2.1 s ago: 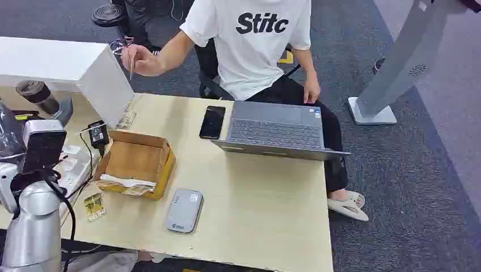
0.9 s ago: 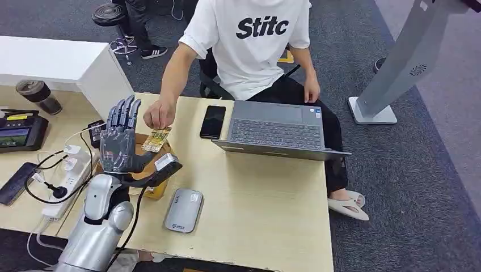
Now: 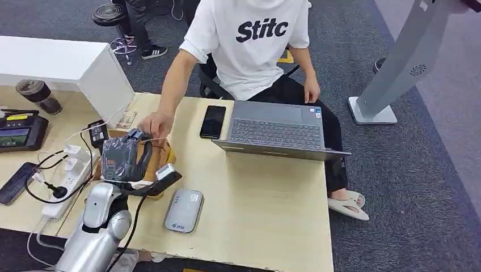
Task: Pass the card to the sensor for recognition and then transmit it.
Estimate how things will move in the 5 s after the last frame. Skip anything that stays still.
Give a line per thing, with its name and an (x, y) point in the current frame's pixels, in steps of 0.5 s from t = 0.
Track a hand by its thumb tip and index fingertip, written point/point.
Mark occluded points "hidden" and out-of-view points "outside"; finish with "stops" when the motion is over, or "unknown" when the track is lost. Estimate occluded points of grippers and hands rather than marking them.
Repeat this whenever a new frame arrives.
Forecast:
yellow printed card: (154, 140) (168, 153) (177, 166) (186, 179) (185, 193) (185, 203) (185, 203) (169, 187) (132, 148) (98, 110) (81, 78)
robot hand: (149, 143)/(147, 135) (168, 154)/(165, 145) (175, 167)/(175, 159) (183, 180)/(184, 173) (182, 195)/(184, 187) (183, 206)/(185, 197) (184, 206)/(186, 198) (167, 189)/(169, 181) (131, 152)/(130, 142) (97, 121)/(91, 105) (69, 113)/(53, 75)
human hand on the left: (162, 137)/(155, 138) (165, 113)/(159, 114) (167, 117)/(161, 119) (169, 120)/(163, 123) (169, 120)/(163, 123) (169, 120)/(163, 123) (169, 120)/(163, 123) (158, 119)/(153, 123) (129, 115)/(127, 122) (102, 107)/(103, 115) (83, 77)/(86, 85)
human hand on the right: (306, 101)/(310, 104) (306, 103)/(311, 106) (304, 107)/(310, 112) (303, 112)/(310, 117) outside outside outside outside outside outside outside

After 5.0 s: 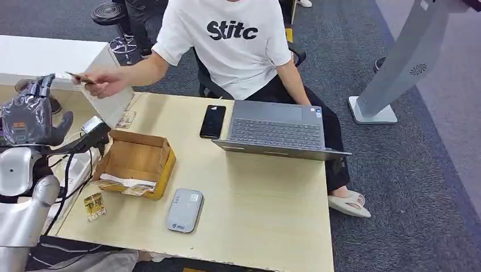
yellow printed card: (81, 78) (129, 113) (125, 118) hidden hidden hidden (129, 114) stops
robot hand: (69, 113)/(53, 75) (89, 128)/(58, 81) (87, 175)/(34, 158) (68, 205)/(4, 225) outside outside outside outside outside outside outside
human hand on the left: (83, 77)/(86, 85) (133, 107)/(127, 107) (134, 117)/(126, 121) (134, 118)/(125, 127) (150, 110)/(146, 119) (187, 100)/(189, 104) (223, 91)/(232, 88) (249, 96)/(259, 96) (272, 105)/(282, 109) (236, 100)/(237, 104) (196, 104)/(191, 108)

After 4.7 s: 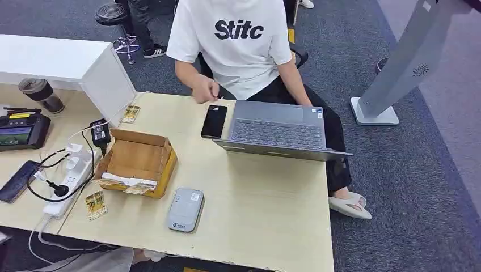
yellow printed card: (107, 184) hidden hidden (108, 183) (109, 181) (108, 181) (109, 184) (111, 191) (113, 198) stops
open yellow cardboard box: (136, 165) (136, 165) (136, 165) (137, 163) (139, 162) (138, 162) (138, 164) (140, 169) (142, 174) stops
yellow printed card: (138, 190) (138, 190) (138, 190) (139, 189) (140, 187) (138, 187) (139, 189) (144, 194) (150, 198) stops
robot hand: outside outside (121, 166)/(96, 117) (131, 184)/(119, 134) (121, 197)/(112, 148) (109, 208)/(102, 160) (106, 213)/(100, 166) (112, 207)/(106, 162) (121, 202)/(115, 159) (117, 210)/(115, 168) (109, 209)/(112, 183)
human hand on the left: (216, 97)/(212, 101) (182, 109)/(177, 112) (158, 123)/(151, 127) (152, 132)/(143, 137) (150, 131)/(144, 136) (150, 131)/(143, 136) (150, 133)/(143, 138) (150, 137)/(144, 143) (150, 141)/(145, 146) stops

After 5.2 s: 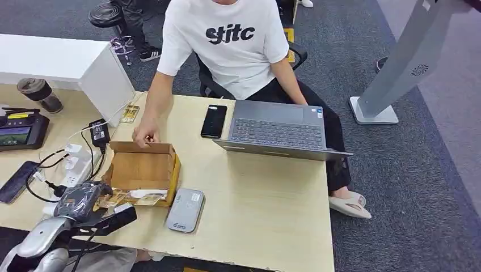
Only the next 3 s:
yellow printed card: (114, 198) (113, 194) (107, 184) (87, 168) (33, 177) (17, 208) (19, 179)
yellow printed card: (150, 200) (149, 201) (148, 200) (145, 197) (140, 192) stops
robot hand: (106, 206)/(110, 190) (106, 198)/(109, 186) (102, 187)/(105, 176) (87, 170)/(91, 161) (44, 182)/(50, 174) (6, 212)/(2, 200) (11, 182)/(12, 169)
human hand on the left: (150, 141)/(144, 147) (150, 142)/(144, 148) (150, 141)/(144, 147) (148, 136)/(141, 142) (135, 122)/(125, 128) (105, 117)/(96, 118) (101, 119)/(92, 118)

